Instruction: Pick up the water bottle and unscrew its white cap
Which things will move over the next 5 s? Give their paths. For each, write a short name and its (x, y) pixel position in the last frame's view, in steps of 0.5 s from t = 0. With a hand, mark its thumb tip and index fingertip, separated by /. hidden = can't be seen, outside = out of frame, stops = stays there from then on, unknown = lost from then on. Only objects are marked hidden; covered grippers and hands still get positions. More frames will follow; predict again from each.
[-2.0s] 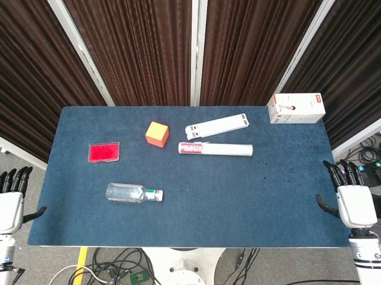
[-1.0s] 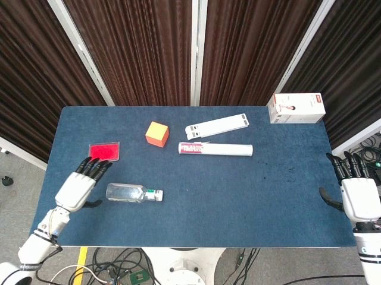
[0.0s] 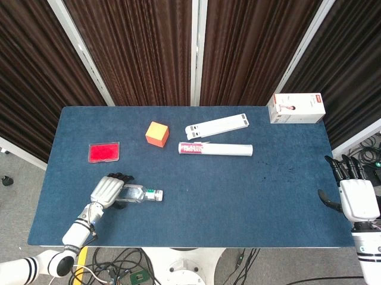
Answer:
clear plastic water bottle: (132, 193) (133, 191) (141, 188) (157, 185) (163, 187) (166, 189) stops
white bottle cap: (160, 195) (161, 191) (170, 184) (186, 182) (191, 184) (193, 186) (195, 188) stops
left robot hand: (124, 207)/(134, 178) (126, 203)/(131, 180) (137, 197)/(138, 177) (154, 195)/(155, 174) (159, 197)/(160, 176) (161, 198)/(163, 178) (163, 199)/(164, 179) stops
right robot hand: (318, 190)/(325, 156) (314, 186)/(318, 157) (286, 184)/(283, 162) (230, 191)/(222, 172) (212, 195)/(205, 179) (208, 195)/(200, 181) (205, 196)/(197, 181) (203, 198)/(195, 184) (205, 195)/(197, 180) (204, 197)/(195, 183) (207, 195)/(199, 182)

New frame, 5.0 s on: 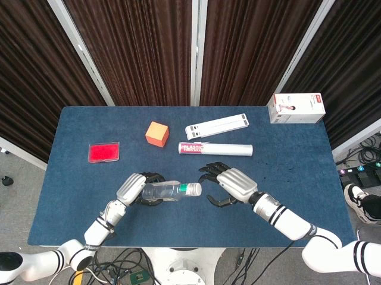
white bottle cap: (196, 189) (196, 190) (196, 189) (196, 188) (196, 188) (196, 186) (195, 183) (195, 181) stops
right robot hand: (207, 195)/(199, 182) (205, 197)/(197, 184) (206, 196)/(198, 182) (207, 194)/(199, 181) (206, 195)/(198, 182) (206, 194)/(198, 177) (206, 190)/(198, 174) (204, 188)/(198, 173) (202, 187)/(195, 171) stops

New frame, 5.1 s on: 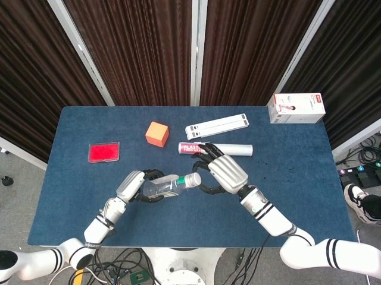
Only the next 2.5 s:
clear plastic water bottle: (167, 186) (162, 184) (150, 186) stops
white bottle cap: (195, 179) (204, 174) (220, 181) (218, 189) (213, 194) (213, 194)
left robot hand: (164, 197)/(164, 176) (156, 194)/(158, 174) (140, 196)/(147, 170) (124, 193)/(129, 160) (99, 188)/(97, 156) (56, 190)/(44, 162)
right robot hand: (199, 186)/(193, 172) (208, 180)/(202, 167) (223, 187)/(218, 175) (224, 193)/(216, 179) (234, 189)/(224, 167) (284, 178)/(285, 146)

